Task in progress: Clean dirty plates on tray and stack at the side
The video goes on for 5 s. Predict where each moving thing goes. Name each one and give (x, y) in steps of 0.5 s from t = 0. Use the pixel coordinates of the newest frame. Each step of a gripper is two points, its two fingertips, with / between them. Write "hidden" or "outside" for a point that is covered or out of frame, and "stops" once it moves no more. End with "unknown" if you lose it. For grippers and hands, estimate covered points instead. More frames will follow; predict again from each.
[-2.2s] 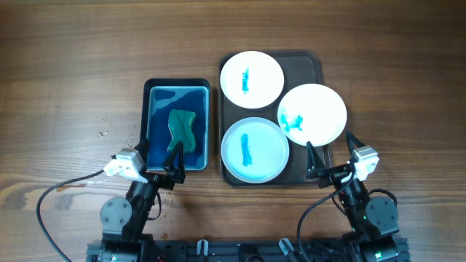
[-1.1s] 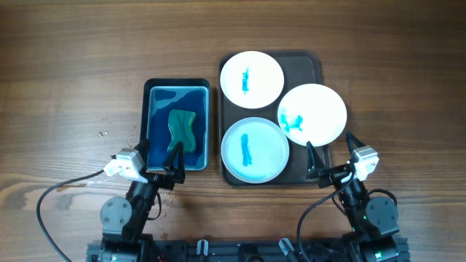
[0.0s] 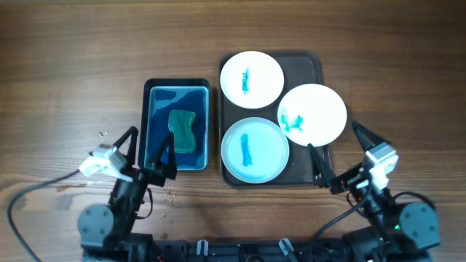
green sponge: (182, 131) (182, 131) (182, 132) (182, 132) (182, 133) (180, 137) (181, 139) (181, 140) (182, 142) (180, 146) (198, 137)
black tub of blue water: (175, 125) (175, 125) (175, 125) (175, 125) (175, 126) (174, 128) (173, 130) (173, 133) (173, 135) (172, 138) (171, 140)
robot's left gripper: (136, 127)/(169, 132) (139, 115)/(174, 101) (165, 133)/(187, 124) (182, 140)/(182, 140) (172, 121)/(189, 115) (174, 128)/(187, 124) (171, 133)/(188, 129) (181, 145)/(181, 145) (171, 143)/(188, 139) (183, 143)/(183, 143) (190, 119)/(190, 119)
robot's right gripper: (310, 143)/(350, 122) (289, 114)/(325, 103) (262, 146)/(292, 141) (259, 148)/(290, 145) (258, 147)/(289, 144) (276, 141)/(304, 143) (283, 154)/(309, 156) (277, 155)/(287, 155) (283, 150)/(285, 151) (283, 148)/(286, 148) (286, 146)/(286, 146)

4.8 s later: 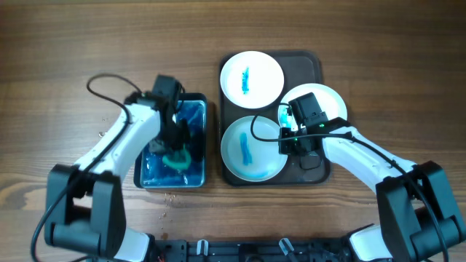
green sponge: (177, 151) (229, 116) (244, 125) (260, 134) (266, 144) (254, 145) (254, 140) (263, 141) (233, 142) (194, 140) (173, 151)
light blue plate: (254, 148) (255, 146) (257, 144) (259, 142) (260, 140) (260, 139) (261, 136) (261, 136) (260, 138) (260, 139) (262, 146)
white plate: (312, 115) (314, 114) (316, 112) (318, 110) (320, 108) stops
robot's left gripper: (179, 145)/(179, 145) (232, 116)/(232, 116) (252, 141)/(252, 141) (242, 134)/(242, 134) (278, 154)/(278, 153) (238, 149)/(238, 149) (256, 133)/(256, 133) (277, 145)/(277, 145) (233, 135)/(233, 135) (186, 124)/(186, 124) (165, 145)/(187, 137)
robot's right gripper: (285, 145)/(285, 145) (287, 146)/(287, 146) (288, 146)/(288, 146) (289, 146)/(289, 146) (291, 146)/(291, 146) (291, 146)/(291, 146) (291, 145)/(292, 145) (291, 146)/(292, 146) (291, 146)/(292, 146) (291, 144)/(291, 144) (295, 142)/(295, 142)

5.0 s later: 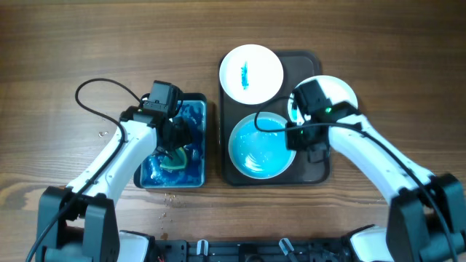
light blue plate: (262, 146) (227, 127) (192, 108) (186, 106) (188, 107) (189, 106) (190, 103) (214, 90) (294, 86) (409, 105) (392, 118)
robot's left gripper: (165, 145)/(187, 137) (127, 128)/(157, 106) (110, 131)/(137, 104) stops
robot's right gripper: (295, 142)/(295, 142) (254, 101)/(255, 101) (218, 97)/(218, 97) (206, 103)/(206, 103) (205, 101)/(205, 101) (205, 101)/(206, 101) (202, 96)/(202, 96) (220, 100)/(221, 100) (387, 62)/(387, 63) (438, 127)/(439, 127) (414, 137)/(421, 146)

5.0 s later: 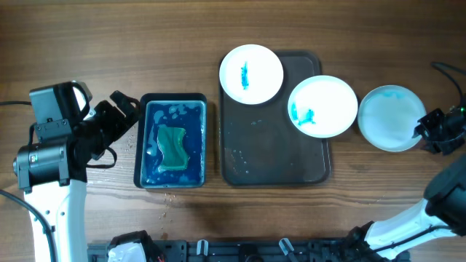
white plate: (323, 106) (323, 106) (319, 106) (305, 110) (282, 129) (282, 133) stops
robot's left gripper: (111, 131)/(138, 104) (111, 131)/(138, 104) (111, 131)/(138, 104) (111, 131)/(138, 104) (111, 131)/(138, 104) (113, 132)/(140, 105) (163, 161)/(188, 150) (174, 149)/(175, 149) (166, 137)/(184, 131) (169, 136)/(179, 133) (168, 149)/(185, 145)
robot's right gripper: (414, 137)/(421, 146) (352, 82)/(374, 87) (351, 104)/(354, 105) (348, 113)/(349, 113) (306, 144)/(307, 144) (300, 121)/(307, 121) (303, 123)/(311, 123) (304, 126)/(312, 126) stops

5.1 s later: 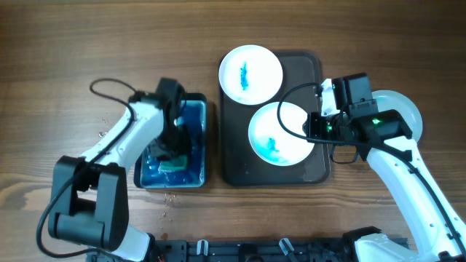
green sponge: (173, 153) (173, 153) (171, 150) (173, 131) (177, 101) (233, 111) (261, 124) (260, 123) (258, 119) (255, 121) (258, 123)
robot's left gripper: (172, 157)/(186, 154) (168, 153)/(176, 150) (165, 149)/(179, 146) (169, 150)/(169, 150) (176, 103)/(176, 103) (235, 106)/(235, 106) (276, 138)/(276, 138) (248, 129)/(248, 129) (293, 127)/(293, 127) (279, 127)/(279, 127) (250, 124)/(250, 124)
robot's right gripper: (304, 127)/(312, 128) (304, 127)/(312, 128) (308, 128)/(324, 129) (315, 125)/(333, 129) (307, 134)/(313, 135) (306, 137)/(306, 137) (306, 137)/(306, 138) (301, 140)/(302, 140) stops

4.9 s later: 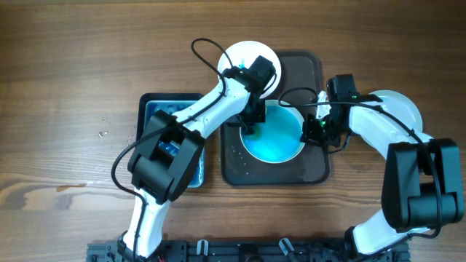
green sponge: (253, 122) (280, 130) (286, 134) (248, 122) (213, 127) (179, 145) (172, 148) stops
white plate: (273, 131) (276, 132) (276, 134) (274, 135) (275, 135) (280, 135) (243, 126) (185, 118) (177, 105) (182, 99) (182, 97)
robot's left gripper: (249, 123)/(249, 123) (298, 134)/(298, 134) (292, 145)/(292, 145) (248, 129)/(248, 129) (187, 115)/(187, 115) (163, 147)/(177, 142) (123, 136)/(153, 112) (109, 141)/(137, 113) stops
robot's right gripper: (303, 141)/(303, 141) (304, 142)/(304, 142) (303, 143)/(304, 143) (302, 143)/(303, 143) (298, 133)/(306, 134) (308, 139)/(308, 139) (282, 115)/(282, 115) (209, 105)/(209, 104) (207, 92)/(208, 92) (204, 82)/(205, 82) (201, 84)/(201, 84)

